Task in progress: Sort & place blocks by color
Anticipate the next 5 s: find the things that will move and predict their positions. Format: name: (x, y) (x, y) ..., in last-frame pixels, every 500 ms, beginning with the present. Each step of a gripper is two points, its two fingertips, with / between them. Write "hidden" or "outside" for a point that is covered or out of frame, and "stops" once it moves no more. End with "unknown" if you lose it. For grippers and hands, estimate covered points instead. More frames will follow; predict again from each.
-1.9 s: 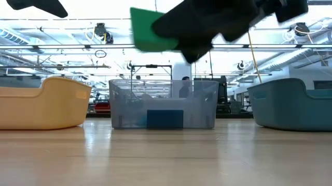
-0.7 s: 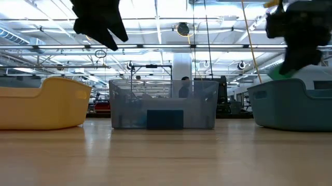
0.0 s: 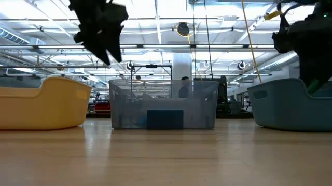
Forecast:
green block: (315, 88) (317, 92) (319, 95) hidden hidden hidden hidden hidden hidden hidden hidden
robot's left gripper: (111, 64)/(121, 61) (77, 73)/(86, 78) (61, 70)/(68, 77) (49, 70)/(55, 77) (15, 80)/(21, 88) (50, 90)/(65, 93) (49, 89)/(71, 89) (21, 91)/(46, 96) outside/(19, 101) outside/(0, 113) outside
robot's right gripper: (303, 87)/(310, 92) (295, 83)/(308, 92) (326, 94)/outside (314, 87)/(331, 97) (287, 63)/(303, 84) (257, 16)/(270, 51) (253, 6)/(265, 43) stops

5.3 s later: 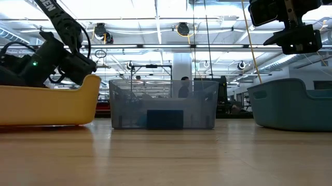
red-orange block: hidden hidden hidden hidden hidden hidden hidden hidden (63, 68) (25, 78) hidden
robot's left gripper: outside (6, 110)/(18, 109) outside/(6, 115) outside outside outside (43, 112)/(51, 111) (83, 88)/(93, 88) (65, 74)/(79, 73) (11, 76)/(33, 79) outside/(18, 96)

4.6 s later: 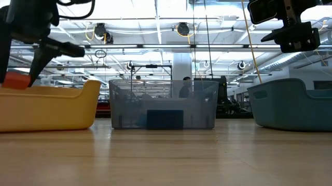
robot's left gripper: (2, 81)/(25, 84) outside/(16, 98) outside/(23, 95) (9, 101)/(43, 100) (21, 99)/(51, 99) (60, 67)/(81, 59) (83, 36)/(95, 31) (89, 52)/(100, 45) (135, 41)/(138, 32) (111, 52)/(106, 48) (93, 56)/(90, 52)

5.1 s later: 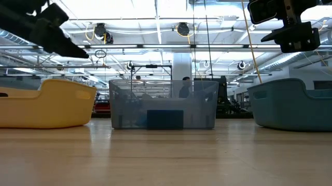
robot's left gripper: (90, 57)/(87, 55) (87, 69)/(83, 67) (90, 73)/(86, 71) (90, 72)/(89, 67) stops
robot's right gripper: (251, 1)/(262, 39) (251, 1)/(262, 39) (251, 1)/(262, 39) (251, 1)/(262, 39) (251, 1)/(262, 39) outside/(221, 7) outside (225, 17)/(222, 24) (236, 39)/(238, 46) (235, 41)/(238, 46) (235, 41)/(238, 46)

